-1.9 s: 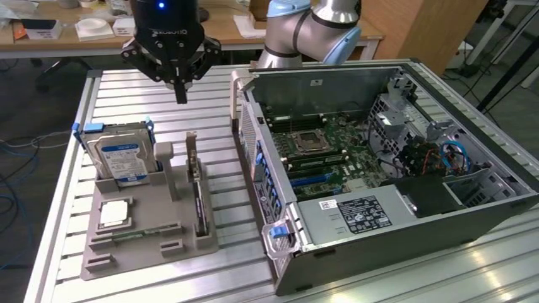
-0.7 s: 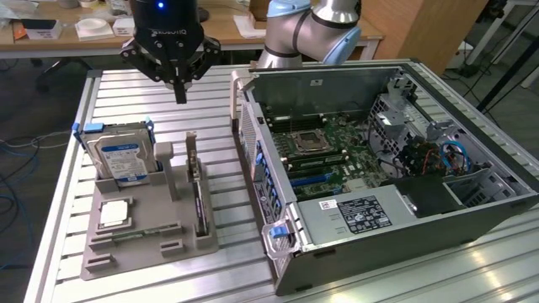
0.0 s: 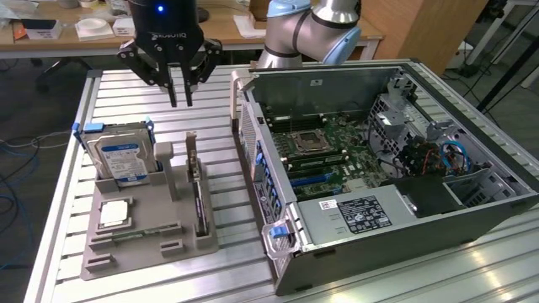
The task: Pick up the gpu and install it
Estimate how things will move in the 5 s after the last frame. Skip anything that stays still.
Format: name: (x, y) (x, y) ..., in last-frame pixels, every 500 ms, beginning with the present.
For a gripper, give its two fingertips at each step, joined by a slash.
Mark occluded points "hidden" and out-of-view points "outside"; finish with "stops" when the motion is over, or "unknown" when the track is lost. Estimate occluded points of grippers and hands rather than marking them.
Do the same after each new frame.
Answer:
gripper: (187, 117)/(174, 117) (187, 121)/(174, 122) (189, 131)/(175, 132) (197, 144)/(171, 146) (199, 158)/(172, 160) (205, 163)/(179, 166) (208, 167)/(182, 170) (209, 175)/(183, 178) (212, 183)/(182, 186) (213, 188)/(183, 192) (213, 192)/(184, 195)

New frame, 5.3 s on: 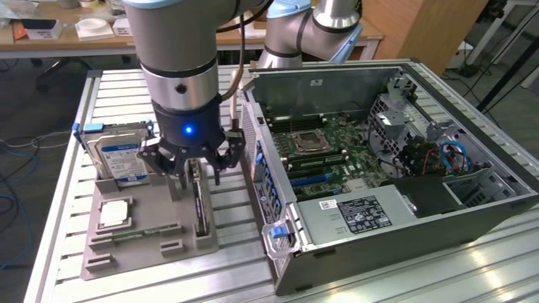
gripper: (213, 194)/(184, 197) (213, 197)/(184, 200) (209, 200)/(181, 203) (206, 202)/(178, 206) (205, 205)/(182, 208) (208, 207)/(186, 210) (210, 210)/(188, 213) (208, 211)/(190, 213) (205, 207)/(188, 209) (198, 207)/(181, 209) (199, 209)/(181, 212)

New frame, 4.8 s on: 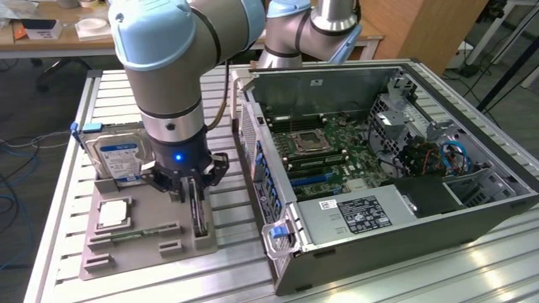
graphics card: (195, 191) (195, 191) (196, 191) (196, 191) (196, 191) (196, 191) (197, 190) (197, 190) (196, 185) (195, 177) (193, 168)
gripper: (198, 209)/(181, 211) (200, 211)/(183, 213) (203, 211)/(186, 214) (204, 212)/(187, 214) (204, 212)/(187, 214) (202, 212)/(190, 214) (201, 212)/(191, 214) (201, 212)/(191, 214) (200, 207)/(190, 209) (199, 200)/(189, 201) (199, 192)/(188, 193)

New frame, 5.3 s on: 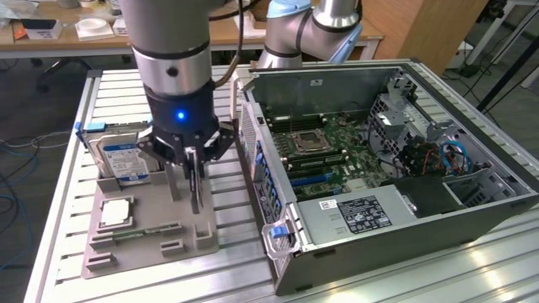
graphics card: (193, 163) (192, 155) (190, 145) (188, 133) (190, 125) (195, 119) (199, 114) (217, 113) (236, 112) (251, 111) (267, 110)
gripper: (198, 187)/(187, 188) (197, 179)/(186, 180) (197, 169)/(185, 170) (196, 159)/(184, 160) (195, 149)/(182, 150) (194, 141)/(181, 142) (204, 140)/(192, 141) (220, 138)/(208, 139) (236, 136)/(224, 137) (251, 134)/(239, 135) (266, 133)/(255, 133)

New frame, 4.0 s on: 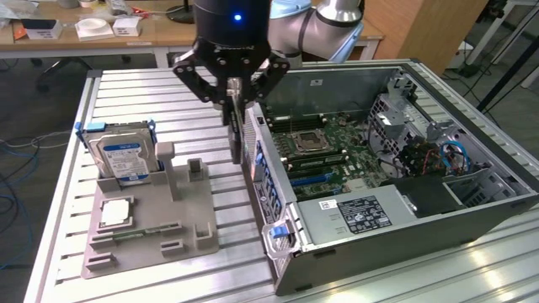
graphics card: (236, 112) (251, 111) (267, 110) (283, 109) (298, 108) (312, 107) (327, 106) (340, 105) (353, 104) (363, 104) (366, 104)
gripper: (236, 136)/(224, 137) (251, 134)/(239, 135) (266, 133)/(255, 133) (280, 131)/(269, 132) (294, 129)/(284, 130) (308, 128)/(298, 128) (322, 126)/(312, 127) (335, 124)/(325, 125) (348, 123)/(338, 124) (360, 121)/(351, 122) (363, 121)/(353, 122)

